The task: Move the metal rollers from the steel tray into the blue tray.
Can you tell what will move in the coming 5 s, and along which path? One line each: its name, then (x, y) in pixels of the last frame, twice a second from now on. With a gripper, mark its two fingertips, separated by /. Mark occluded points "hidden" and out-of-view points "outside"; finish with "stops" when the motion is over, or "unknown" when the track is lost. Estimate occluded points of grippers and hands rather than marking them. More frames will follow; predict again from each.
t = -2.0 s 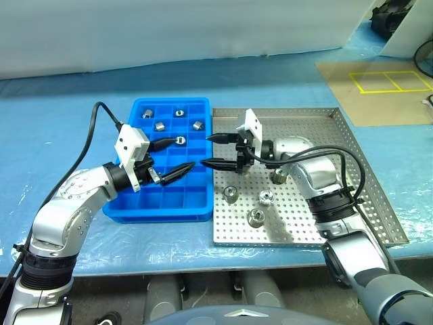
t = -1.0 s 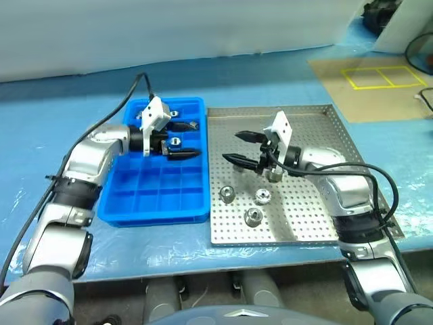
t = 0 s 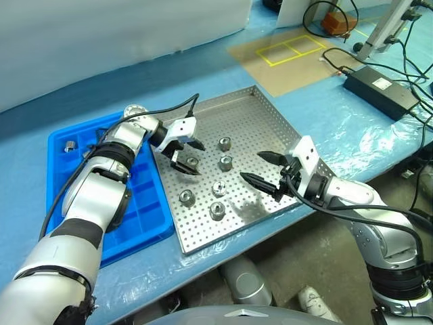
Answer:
metal roller: (192, 165) (194, 164) (192, 163) (184, 157) (157, 160) (111, 163) (120, 161) (129, 166) hidden (127, 182) hidden
metal roller: (187, 198) (189, 198) (189, 198) (185, 199) (191, 198) (226, 194) (238, 195) (233, 194) (230, 194) (219, 194) (202, 196)
metal roller: (219, 189) (221, 189) (221, 188) (217, 188) (224, 189) (261, 196) (273, 200) (269, 198) (265, 197) (253, 194) (235, 191)
metal roller: (217, 211) (219, 211) (219, 211) (216, 211) (221, 212) (252, 216) (264, 220) (259, 218) (256, 217) (246, 215) (230, 213)
metal roller: (225, 163) (227, 163) (227, 163) (223, 163) (230, 165) (267, 173) hidden (282, 177) (278, 175) (265, 171) (244, 167)
metal roller: (225, 144) (226, 144) (226, 144) (222, 144) (219, 144) hidden hidden hidden hidden (267, 152) (245, 148)
left gripper: (205, 150)/(201, 174) (195, 163)/(192, 181) (196, 161)/(191, 179) (189, 151)/(188, 168) (159, 152)/(165, 166) (109, 158)/(124, 165) (118, 156)/(133, 162) (126, 156)/(144, 167) (155, 148)/(168, 167) (195, 155)/(195, 181) (194, 175)/(190, 198)
right gripper: (256, 154)/(239, 174) (256, 150)/(239, 170) (253, 150)/(236, 171) (242, 143)/(227, 166) (213, 140)/(204, 163) (179, 141)/(177, 169) (181, 143)/(179, 171) (188, 141)/(183, 168) (212, 143)/(205, 169) (245, 150)/(237, 175) (250, 157)/(238, 181)

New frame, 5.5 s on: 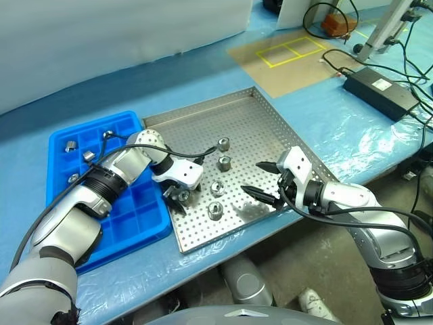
metal roller: hidden hidden hidden (89, 211) (118, 190) (122, 186) (116, 188) (115, 189) (114, 189) (113, 190) (111, 192)
metal roller: (185, 198) (187, 196) (200, 192) (169, 174) (172, 160) (188, 164) (194, 178) (196, 178) (198, 177) (198, 176) (191, 173)
metal roller: (217, 189) (214, 188) (218, 189) (181, 166) (184, 149) (201, 154) (209, 171) (211, 170) (212, 169) (219, 166) (244, 155)
metal roller: (215, 211) (213, 210) (216, 211) (224, 212) (245, 215) (247, 215) (242, 213) stops
metal roller: (224, 164) (221, 163) (224, 164) (235, 166) (263, 172) (266, 172) (260, 171) hidden hidden hidden hidden
metal roller: (223, 144) (220, 144) (223, 146) (235, 147) hidden hidden hidden hidden hidden hidden hidden
left gripper: (193, 194)/(185, 214) (191, 192)/(185, 207) (202, 187)/(200, 201) (171, 167)/(170, 183) (173, 152)/(174, 171) (189, 155)/(189, 175) (197, 169)/(195, 188) (199, 168)/(197, 187) (202, 168)/(200, 187) (202, 167)/(200, 186) (195, 164)/(194, 183)
right gripper: (255, 164)/(240, 188) (254, 159)/(239, 182) (246, 158)/(233, 183) (228, 142)/(219, 166) (206, 145)/(205, 172) (207, 147)/(205, 176) (212, 151)/(210, 179) (212, 154)/(209, 178) (211, 158)/(208, 176) (216, 157)/(213, 172) (242, 147)/(238, 161)

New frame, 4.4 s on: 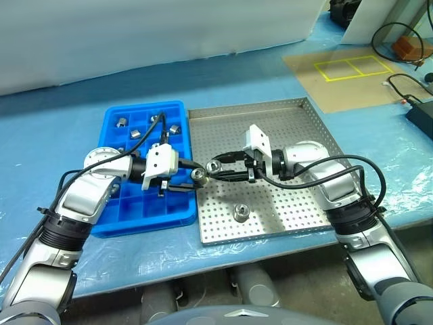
metal roller: (113, 190) (111, 191) (110, 193) hidden hidden hidden hidden (136, 177) (135, 177) (133, 178) (130, 180)
metal roller: (200, 177) (193, 173) (186, 170) (193, 171) (191, 175) (154, 180) (119, 179) (131, 156) (144, 152) hidden hidden
metal roller: (214, 168) (239, 157) (264, 146) (297, 159) (288, 158) hidden hidden hidden hidden hidden (332, 177)
metal roller: (241, 213) (240, 213) (238, 213) (231, 211) (225, 211) (228, 211) (247, 214) (257, 217) (257, 217) stops
metal roller: hidden hidden (256, 168) (246, 166) (237, 165) (242, 166) (267, 171) (280, 176) (280, 176) (278, 175) (276, 174)
metal roller: hidden hidden (258, 149) (248, 147) (239, 146) (243, 146) hidden (285, 157) (284, 157) (282, 156) (280, 155)
left gripper: (204, 168)/(202, 187) (197, 165)/(195, 183) (189, 162)/(189, 180) (196, 163)/(196, 181) (196, 167)/(194, 186) (155, 172)/(155, 192) (119, 172)/(128, 188) (128, 151)/(141, 162) (146, 149)/(158, 161) (177, 157)/(183, 176) (208, 165)/(207, 191)
right gripper: (211, 159)/(208, 175) (237, 149)/(233, 163) (263, 139)/(258, 152) (298, 152)/(291, 163) (279, 139)/(267, 155) (225, 131)/(218, 153) (207, 135)/(203, 158) (205, 135)/(202, 158) (214, 138)/(210, 161) (234, 137)/(229, 159) (253, 135)/(247, 158)

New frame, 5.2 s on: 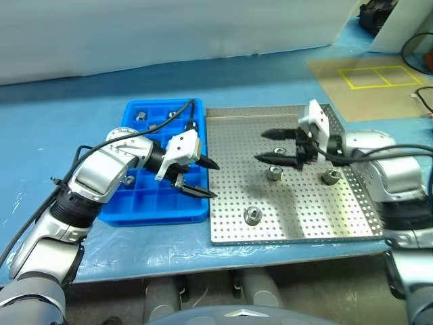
metal roller: (129, 180) hidden (83, 219) (83, 219) hidden hidden (137, 178) hidden hidden hidden hidden
metal roller: hidden hidden (103, 191) (103, 191) hidden (134, 171) (155, 162) (155, 162) (153, 163) hidden hidden
metal roller: (332, 177) (307, 167) (287, 158) (279, 154) hidden (306, 167) hidden hidden (330, 178) (321, 173) (313, 168)
metal roller: (253, 216) (240, 212) (228, 209) (209, 198) (171, 174) (139, 171) (140, 192) (144, 199) (148, 203) (141, 209) (134, 214)
metal roller: (275, 173) (255, 170) (238, 166) (234, 166) (243, 167) (259, 170) (278, 176) (279, 175) (277, 174) (266, 172) (257, 172)
metal roller: (279, 154) (258, 150) (238, 147) (234, 146) (243, 147) (257, 150) hidden hidden (279, 155) (269, 153) (261, 151)
left gripper: (220, 169)/(217, 196) (222, 182)/(218, 206) (226, 195)/(221, 214) (212, 190)/(210, 207) (170, 166)/(177, 180) (137, 163)/(150, 176) (137, 185)/(149, 197) (149, 177)/(163, 193) (164, 154)/(183, 176) (175, 151)/(194, 176) (179, 156)/(196, 181)
right gripper: (260, 135)/(254, 157) (272, 153)/(265, 177) (276, 159)/(268, 183) (269, 158)/(261, 182) (245, 149)/(240, 174) (225, 142)/(222, 167) (220, 144)/(219, 168) (233, 148)/(230, 171) (253, 152)/(248, 173) (264, 153)/(256, 172) (257, 156)/(249, 174)

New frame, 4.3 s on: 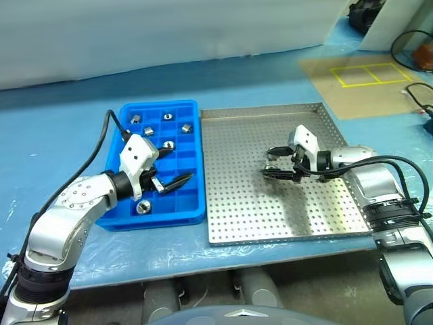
metal roller: hidden hidden hidden hidden hidden (113, 190) (126, 183) (132, 179) hidden hidden hidden
metal roller: hidden hidden (126, 174) (125, 174) (125, 174) (134, 170) (147, 163) (154, 160) (146, 163) hidden hidden
metal roller: (325, 175) (316, 170) (308, 165) (303, 162) (303, 163) (311, 168) (326, 175) hidden (323, 175) (305, 164) hidden
metal roller: (143, 207) (137, 212) (130, 217) (127, 219) (127, 219) (133, 214) (145, 206) (150, 202) (143, 206) (127, 216) (127, 216)
metal roller: (270, 172) (261, 172) (251, 171) (249, 170) (238, 164) (183, 147) (184, 150) (191, 157) (184, 160) (168, 161) (168, 161)
metal roller: (273, 154) (264, 151) (256, 149) (252, 148) (250, 148) hidden (281, 154) hidden (273, 152) (257, 150) (262, 165)
left gripper: (174, 149)/(193, 174) (178, 154)/(195, 179) (182, 159)/(198, 184) (183, 163)/(199, 188) (170, 170)/(186, 195) (125, 157)/(147, 179) (120, 155)/(145, 176) (133, 152)/(156, 175) (158, 150)/(176, 175) (161, 153)/(179, 177) (160, 154)/(179, 177)
right gripper: (267, 152)/(259, 171) (260, 154)/(252, 174) (253, 157)/(244, 176) (251, 160)/(241, 176) (240, 157)/(228, 171) (184, 139)/(173, 157) (185, 143)/(176, 159) (200, 138)/(194, 156) (257, 120)/(244, 132) (266, 133)/(252, 145) (250, 142)/(237, 154)

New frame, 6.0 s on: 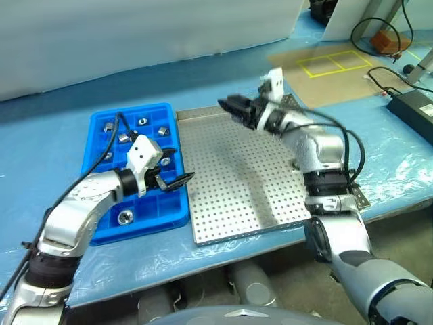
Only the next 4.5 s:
metal roller: hidden hidden (125, 183) (133, 177) (137, 175) (137, 175) (136, 175) (135, 175) hidden hidden
metal roller: hidden hidden (147, 162) (155, 159) stops
metal roller: (300, 163) hidden (325, 175) (335, 180) stops
metal roller: (125, 217) (124, 218) (139, 208) (150, 200) stops
metal roller: (166, 161) (165, 162) hidden (197, 155) hidden hidden hidden (197, 155) (197, 155) hidden
metal roller: (237, 117) (215, 131) (186, 172) hidden hidden hidden (180, 157) (174, 144) (167, 142) (175, 151)
left gripper: (177, 150)/(195, 173) (173, 138)/(193, 161) (107, 131)/(138, 151) (95, 133)/(128, 151) (96, 133)/(129, 150) (98, 133)/(131, 150) (110, 144)/(138, 163) (126, 137)/(154, 162) (147, 131)/(174, 158) (156, 129)/(180, 157)
right gripper: (227, 97)/(218, 102) (200, 110)/(191, 115) (162, 154)/(155, 165) (152, 170)/(147, 183) (157, 159)/(151, 169) (160, 153)/(150, 166) (162, 147)/(152, 155) (154, 125)/(147, 129) (139, 120)/(134, 123) (145, 133)/(140, 137)

